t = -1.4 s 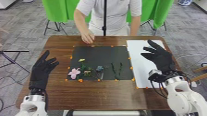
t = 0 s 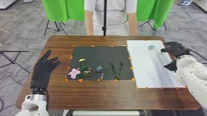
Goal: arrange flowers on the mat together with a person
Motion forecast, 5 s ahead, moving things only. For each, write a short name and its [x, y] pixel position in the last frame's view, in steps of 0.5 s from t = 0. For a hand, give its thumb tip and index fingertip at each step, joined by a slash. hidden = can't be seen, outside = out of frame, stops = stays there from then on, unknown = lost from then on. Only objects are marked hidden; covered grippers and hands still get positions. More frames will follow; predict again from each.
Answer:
small white flower: [160, 53] [160, 53] [160, 53] hidden hidden hidden hidden hidden [118, 62] stops
left black-gloved robot hand: [43, 59]/[50, 50] [43, 58]/[50, 49] [44, 57]/[50, 48] [44, 56]/[50, 47] [42, 56]/[49, 47] [42, 57]/[49, 48] [43, 57]/[50, 48] [43, 57]/[50, 48] [43, 58]/[50, 49] [43, 58]/[50, 49] [46, 60]/[54, 51]
right black-gloved robot hand: [161, 51]/[164, 44] [162, 53]/[164, 47] [160, 55]/[161, 50] [153, 53]/[152, 49] [139, 49]/[137, 45] [124, 58]/[122, 54] [118, 60]/[116, 57] [115, 61]/[113, 57] [116, 50]/[115, 44] [131, 47]/[130, 41] [152, 54]/[147, 45]

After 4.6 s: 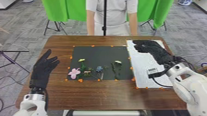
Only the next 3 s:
pale blue flower head: hidden hidden [151, 47] hidden [127, 69] stops
left black-gloved robot hand: [43, 59]/[50, 50] [47, 60]/[54, 52] [47, 61]/[55, 52] [48, 61]/[55, 52] [47, 61]/[55, 53] stops
right black-gloved robot hand: [135, 47]/[133, 42] [154, 56]/[148, 47] [159, 63]/[152, 53] [159, 62]/[152, 52] [158, 62]/[152, 52] [158, 62]/[152, 52] [158, 60]/[152, 50]
human hand on the left: outside outside [138, 39]/[137, 42] [147, 52]/[146, 55] [130, 65]/[130, 68] [132, 25]/[133, 29] outside

